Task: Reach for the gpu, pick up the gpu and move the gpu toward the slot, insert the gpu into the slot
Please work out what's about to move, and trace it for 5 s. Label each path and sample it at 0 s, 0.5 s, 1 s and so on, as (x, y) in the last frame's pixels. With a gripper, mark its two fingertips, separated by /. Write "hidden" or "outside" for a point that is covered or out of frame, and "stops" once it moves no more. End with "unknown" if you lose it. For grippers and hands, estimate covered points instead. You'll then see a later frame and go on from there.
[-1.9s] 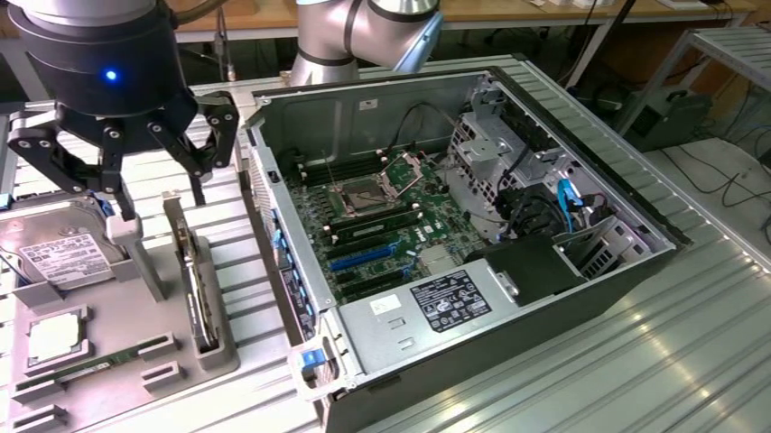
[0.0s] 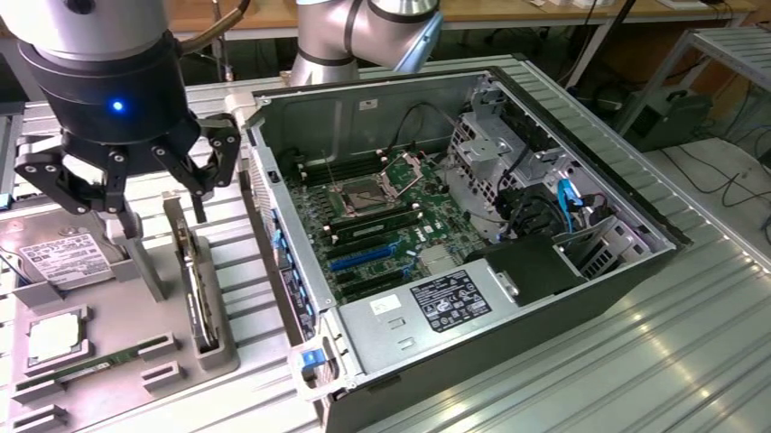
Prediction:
gripper: (198, 215)/(136, 229) (199, 222)/(139, 236) (201, 228)/(141, 242) (202, 232)/(142, 246) (204, 236)/(144, 251) (204, 239)/(145, 254) (205, 243)/(146, 258) (206, 246)/(147, 261) (207, 250)/(148, 265) (209, 256)/(150, 272) (210, 260)/(151, 275)

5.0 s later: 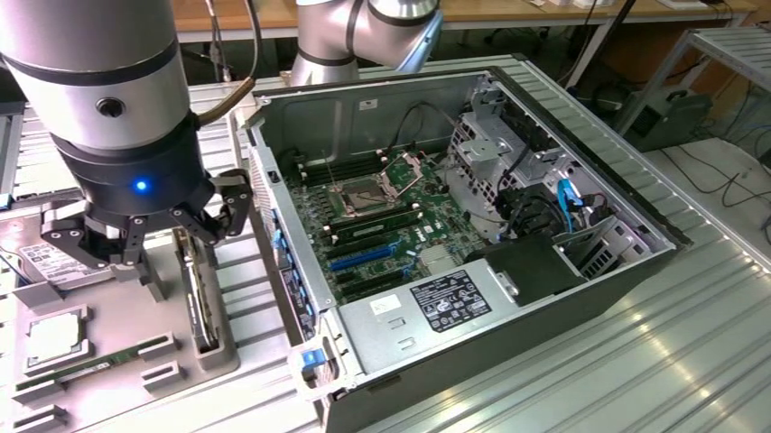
gripper: (210, 260)/(151, 275) (211, 263)/(153, 279) (212, 266)/(154, 282) (213, 269)/(155, 285) (214, 273)/(157, 289) (215, 276)/(158, 292) (216, 279)/(159, 296) (217, 283)/(160, 300) (217, 280)/(164, 295) (219, 294)/(174, 306) (207, 298)/(189, 303)

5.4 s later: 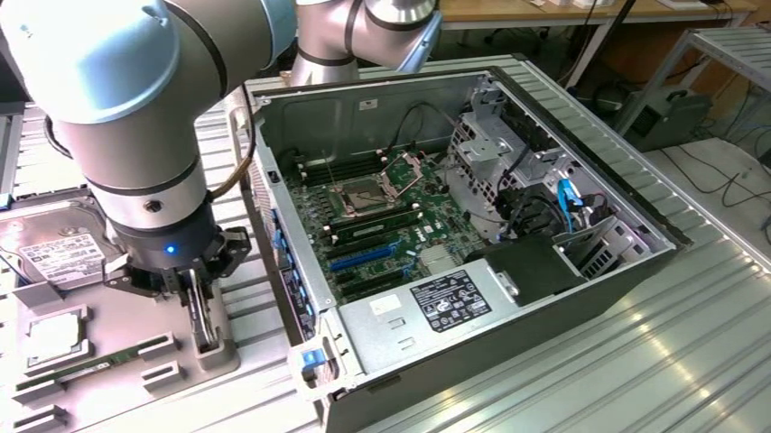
graphics card: (194, 280) (193, 279) (192, 277) (190, 274) (189, 272) (189, 270) (188, 267) (187, 265) stops
gripper: (205, 294)/(188, 299) (204, 292)/(186, 297) (203, 288)/(185, 293) (202, 285)/(184, 290) (201, 283)/(183, 288) (200, 280)/(182, 285) (199, 277)/(181, 282) (199, 274)/(180, 279) stops

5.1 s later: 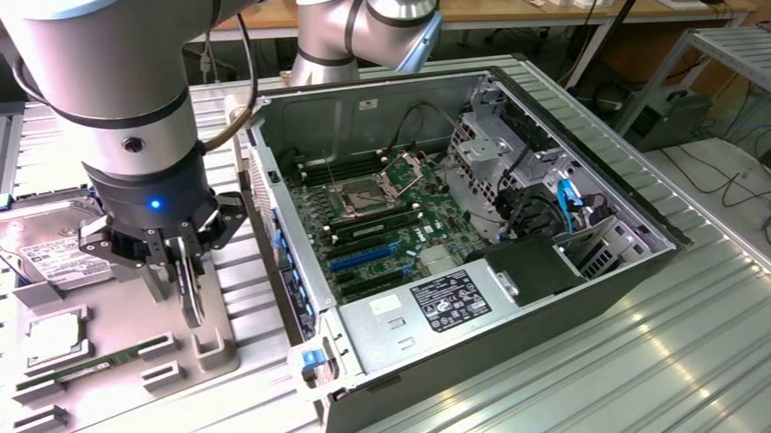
gripper: (197, 269)/(178, 274) (197, 267)/(178, 272) (196, 266)/(177, 271) (196, 264)/(176, 269) (195, 263)/(176, 268) (195, 260)/(175, 265) (194, 259)/(174, 264) stops

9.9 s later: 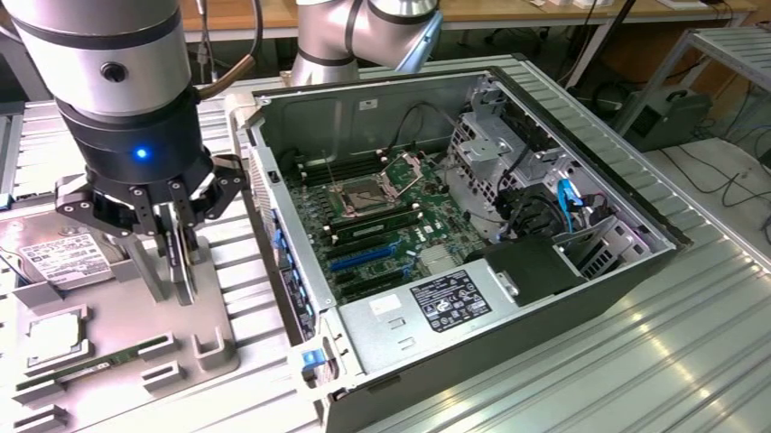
gripper: (190, 243)/(169, 247) (189, 241)/(168, 246) (189, 239)/(168, 244) (189, 238)/(167, 243) (189, 236)/(167, 241) (189, 235)/(167, 239) (188, 233)/(167, 238) (188, 232)/(166, 237) stops

